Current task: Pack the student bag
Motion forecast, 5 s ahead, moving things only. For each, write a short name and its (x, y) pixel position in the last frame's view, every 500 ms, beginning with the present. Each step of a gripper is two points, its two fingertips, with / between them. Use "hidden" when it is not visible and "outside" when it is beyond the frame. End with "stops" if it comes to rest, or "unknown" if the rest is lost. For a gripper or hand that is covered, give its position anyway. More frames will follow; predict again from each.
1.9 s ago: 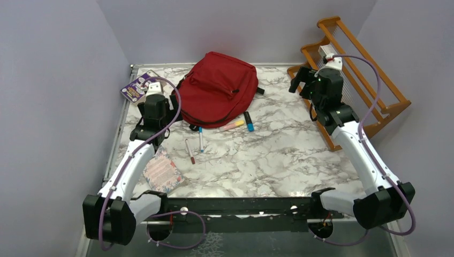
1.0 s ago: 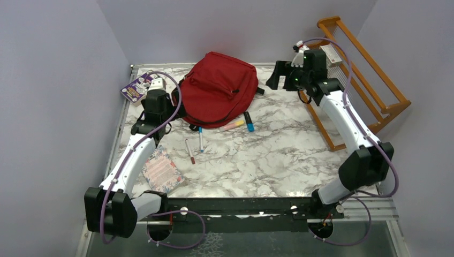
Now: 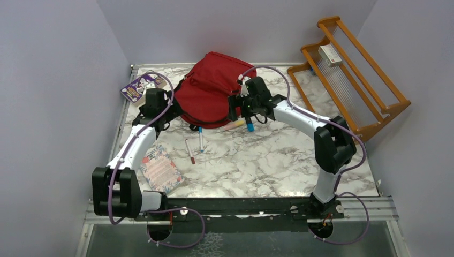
red backpack: (217, 90) (217, 90) (217, 90) (227, 85) (242, 93) (247, 102) (245, 110) (244, 113) stops
robot's left gripper: (162, 118)/(179, 109) (173, 116)/(186, 106) (183, 106)/(185, 104) (201, 87)/(201, 87) (227, 92)/(227, 92) (240, 128)/(242, 127) (197, 104)/(209, 99) (196, 104)/(207, 100) (200, 106)/(209, 102) (205, 102)/(212, 100) (208, 95)/(214, 97)
robot's right gripper: (229, 117)/(244, 112) (241, 122)/(258, 119) (253, 127)/(270, 124) (257, 128)/(274, 126) (263, 123)/(281, 123) (264, 121)/(283, 121) (257, 125)/(276, 123) (236, 126)/(246, 123) (229, 151)/(237, 147) (228, 130)/(238, 126) (229, 132)/(239, 129)

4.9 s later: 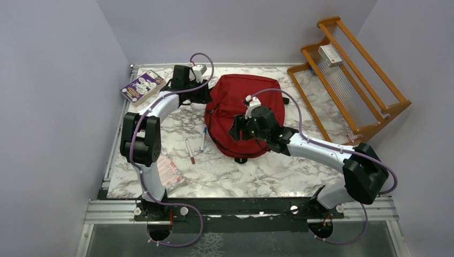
robot's left gripper: (206, 98)/(212, 100) (214, 99)/(218, 101) (214, 102)/(219, 105) (217, 106)/(221, 109) (218, 108)/(218, 108) (218, 99)/(218, 99) (214, 102)/(215, 102) (201, 102)/(207, 101) (194, 114)/(197, 109) (203, 113)/(205, 106) (206, 114)/(207, 107)
robot's right gripper: (229, 131)/(239, 128) (232, 135)/(242, 132) (233, 135)/(243, 132) (234, 136)/(244, 133) (234, 136)/(245, 134) stops

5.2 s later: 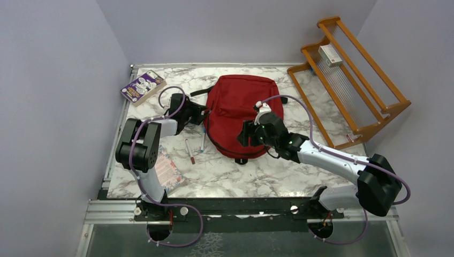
robot's left gripper: (206, 114)/(208, 107) (206, 110)/(207, 107) (202, 105)/(202, 105) (204, 99)/(204, 99) (211, 99)/(211, 99) (214, 107)/(214, 107) (215, 111)/(215, 111) (219, 121)/(219, 121) (225, 134)/(225, 134) (234, 147)/(234, 147) (247, 159)/(247, 159)
robot's right gripper: (237, 137)/(248, 135) (238, 138)/(249, 136) (238, 138)/(249, 136) (234, 134)/(245, 131) (223, 123)/(237, 121) (226, 111)/(234, 111) (218, 116)/(225, 116) stops

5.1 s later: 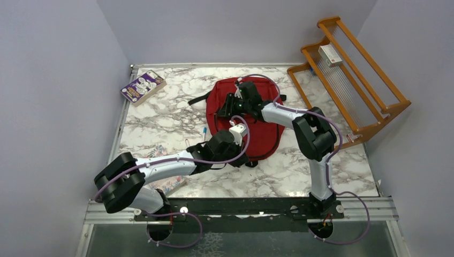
robot's left gripper: (250, 160)/(250, 160) (259, 161)/(259, 161) (259, 156)/(260, 156) (257, 148)/(262, 152) (229, 133)/(238, 136) (226, 135)/(236, 137) (226, 135)/(236, 137) (226, 135)/(235, 137) (226, 134)/(236, 138) (229, 130)/(235, 143) (243, 141)/(241, 154)
robot's right gripper: (219, 114)/(225, 116) (218, 116)/(224, 117) (231, 99)/(242, 99) (255, 121)/(268, 122) (255, 149)/(266, 149) (249, 162)/(258, 162) (246, 160)/(253, 160) (248, 161)/(249, 161) (252, 157)/(252, 157) (256, 158)/(256, 158) (257, 157)/(257, 157)

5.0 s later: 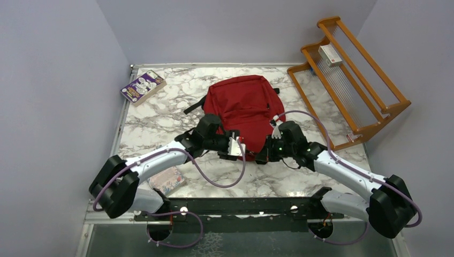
robot's left gripper: (242, 140)/(241, 154) (247, 148)/(245, 155) (247, 150)/(247, 150) (240, 148)/(240, 148) (228, 146)/(228, 146) (225, 143)/(225, 143) (233, 139)/(233, 157) (261, 143)/(261, 162) (261, 133)/(266, 147) (262, 144)/(262, 144) (263, 148)/(263, 148)
robot's right gripper: (257, 157)/(257, 157) (257, 157)/(257, 157) (263, 155)/(263, 155) (273, 149)/(273, 149) (278, 146)/(278, 146) (281, 136)/(281, 136) (272, 135)/(272, 135) (273, 135)/(273, 135) (273, 138)/(273, 138) (277, 139)/(277, 139) (282, 130)/(282, 130)

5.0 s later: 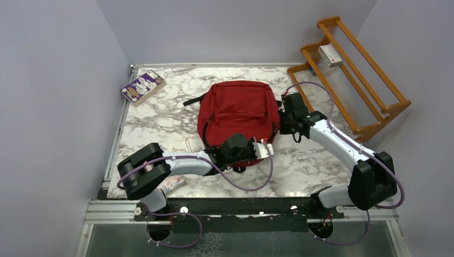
robot's left gripper: (263, 148)/(263, 148) (263, 149)/(263, 149) (263, 149)/(263, 149) (262, 149)/(262, 149) (260, 144)/(263, 155) (246, 122)/(259, 136) (198, 119)/(215, 117) (196, 125)/(212, 122) (193, 124)/(210, 121) stops
robot's right gripper: (283, 130)/(283, 130) (286, 125)/(286, 125) (287, 124)/(287, 124) (286, 122)/(286, 122) (287, 116)/(289, 116) (276, 106)/(282, 106) (245, 129)/(251, 125) (252, 147)/(258, 139) (254, 155)/(261, 144) (255, 152)/(262, 141) (255, 148)/(261, 138)

